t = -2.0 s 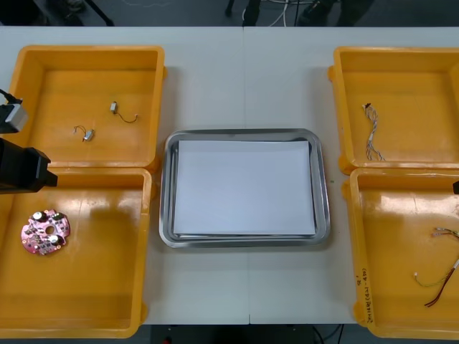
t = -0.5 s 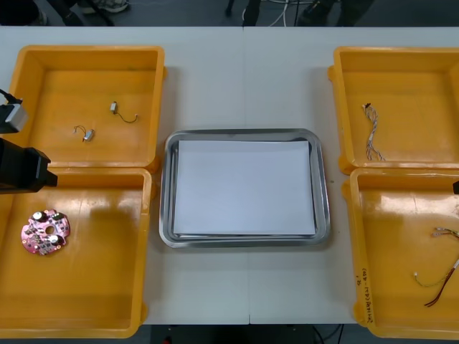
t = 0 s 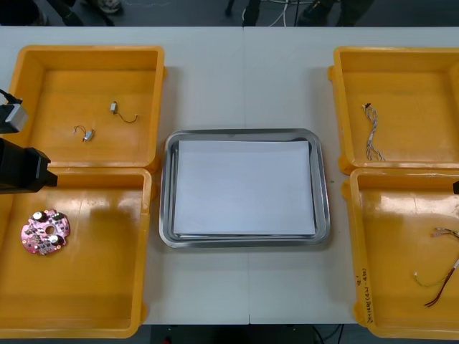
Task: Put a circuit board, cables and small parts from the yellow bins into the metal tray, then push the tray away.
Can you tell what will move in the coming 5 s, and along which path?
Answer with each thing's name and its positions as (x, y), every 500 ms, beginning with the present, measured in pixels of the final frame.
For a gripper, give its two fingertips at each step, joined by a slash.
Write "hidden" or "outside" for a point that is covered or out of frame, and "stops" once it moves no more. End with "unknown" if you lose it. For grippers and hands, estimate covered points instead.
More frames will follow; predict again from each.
robot's left gripper: (56, 182)/(29, 184) (56, 182)/(29, 184) (56, 182)/(29, 184) (56, 182)/(29, 184) (56, 182)/(29, 184) (58, 193)/(32, 195) (60, 201)/(34, 203) (48, 204)/(25, 197) (40, 207)/(17, 196) (54, 204)/(34, 192) (52, 203)/(41, 184)
robot's right gripper: (455, 190)/outside (455, 190)/outside (455, 190)/outside (455, 190)/outside (455, 190)/outside (456, 188)/outside outside outside (458, 211)/outside (458, 236)/outside (458, 246)/outside

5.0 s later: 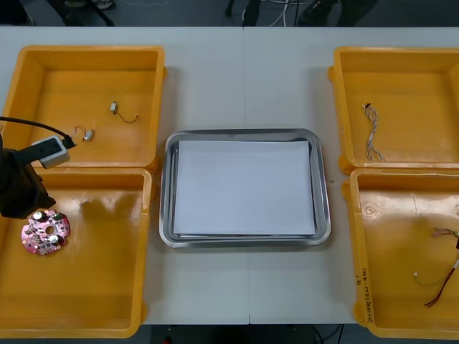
round red circuit board: (46, 232) (46, 232) (46, 232) (46, 232) (46, 232) (46, 233) (48, 234) (44, 234) (27, 234) (26, 226) (56, 212)
multicoloured cable harness: (446, 264) (446, 264) (446, 264) (446, 264) (446, 264) (445, 263) (444, 259) (453, 252) (458, 231) (458, 199) (456, 173)
robot's left gripper: (52, 203)/(41, 184) (52, 215)/(42, 195) (58, 218)/(48, 199) (60, 223)/(50, 204) (63, 225)/(53, 206) (64, 228)/(54, 209) (59, 219)/(58, 217) (58, 220)/(57, 218) (38, 218)/(37, 216) (34, 209)/(33, 207) (70, 187)/(69, 185)
robot's right gripper: (458, 246)/outside (457, 253)/outside (450, 256)/outside (438, 256)/outside (443, 256)/outside (452, 264)/(453, 265) (450, 253)/(451, 253) outside outside outside outside

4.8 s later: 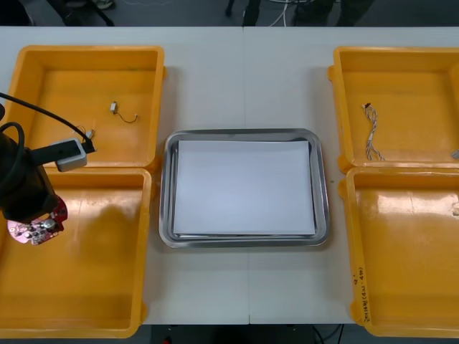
round red circuit board: (37, 218) (84, 204) (129, 202) (158, 211) (170, 219) (185, 214) (192, 211) (194, 211) (195, 212) stops
multicoloured cable harness: (458, 179) (454, 165) (437, 158) (424, 157) (402, 158) (389, 161) (386, 163) stops
robot's left gripper: (50, 201)/(49, 198) (95, 176)/(93, 174) (137, 178)/(135, 177) (161, 187)/(159, 186) (171, 197)/(169, 196) (187, 193)/(185, 191) (192, 190)/(190, 189) (193, 190)/(191, 189) (194, 192)/(192, 191) (195, 195)/(193, 194) (199, 197)/(189, 191)
robot's right gripper: outside outside (441, 152)/(442, 152) (430, 147)/(431, 147) (400, 149)/(401, 149) (386, 153)/(387, 153) (384, 156)/(385, 155) stops

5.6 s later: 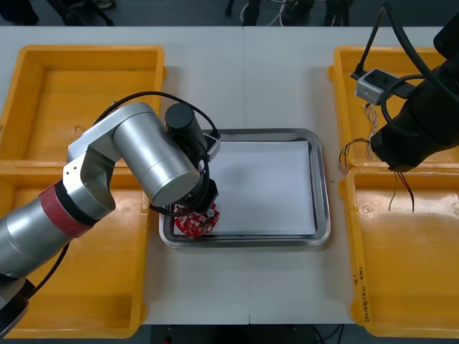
multicoloured cable harness: (381, 163) (356, 165) (313, 173) (304, 186) (294, 199) (286, 209) stops
robot's left gripper: (205, 198)/(186, 188) (194, 185)/(173, 176) (178, 163)/(155, 155) (158, 137)/(134, 131) (130, 118)/(105, 117) (103, 113)/(79, 108) (84, 121)/(65, 109) (83, 119)/(65, 107) (85, 126)/(68, 115) (90, 121)/(74, 109) (92, 133)/(76, 122)
robot's right gripper: (380, 156)/(380, 156) (355, 158)/(356, 157) (307, 166)/(307, 165) (282, 188)/(282, 188) (286, 202)/(286, 201) (273, 202)/(273, 202) (274, 211)/(274, 211) (275, 210)/(275, 199) (275, 215)/(276, 193) (285, 211)/(288, 188) (296, 178)/(306, 156)

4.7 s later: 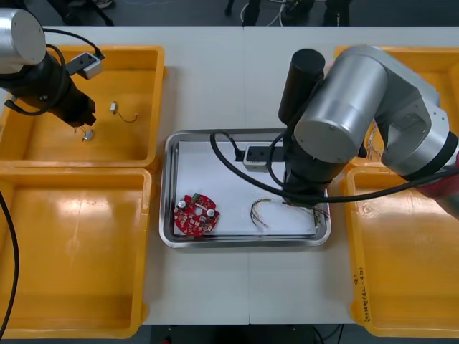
robot's left gripper: (92, 122)/(75, 110) (94, 137)/(78, 126) (96, 141)/(80, 131) (94, 141)/(83, 133) (90, 138)/(87, 136) (87, 140)/(83, 138) (77, 127)/(74, 125) (100, 119)/(96, 117) (144, 121)/(140, 119) (173, 144)/(168, 142) (183, 149)/(179, 147)
robot's right gripper: (292, 201)/(295, 178) (296, 162)/(310, 143) (340, 130)/(362, 118) (390, 94)/(416, 91) (418, 98)/(446, 100) (429, 106)/(457, 110) (428, 108)/(456, 115) (397, 99)/(421, 109) (383, 100)/(405, 108) (367, 112)/(389, 118) (363, 116)/(384, 121)

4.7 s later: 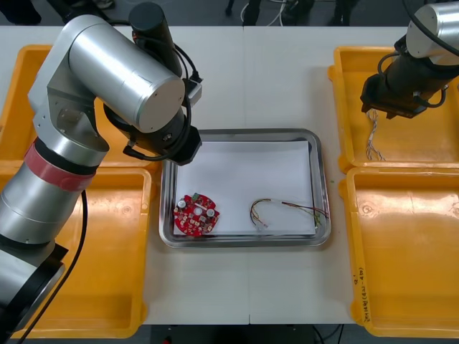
white and blue twisted cable: (373, 133) (373, 133) (373, 133) (373, 133) (373, 133) (373, 133) (373, 132) (384, 123) (402, 103) (392, 83) (372, 81)
robot's left gripper: (177, 150)/(173, 148) (187, 152)/(183, 151) (187, 158)/(182, 157) (189, 161)/(185, 160) (192, 162)/(188, 161) (199, 165)/(187, 160) (203, 166)/(184, 159) (200, 161)/(179, 153) (180, 149)/(158, 142) (154, 129)/(130, 125) (133, 121)/(109, 120)
robot's right gripper: (364, 111)/(386, 117) (363, 121)/(384, 126) (361, 132)/(382, 137) (361, 137)/(381, 143) (361, 140)/(381, 145) (363, 142)/(379, 146) (370, 143)/(371, 143) (382, 128)/(383, 128) (401, 110)/(402, 110) (393, 91)/(393, 91) (374, 87)/(375, 87)

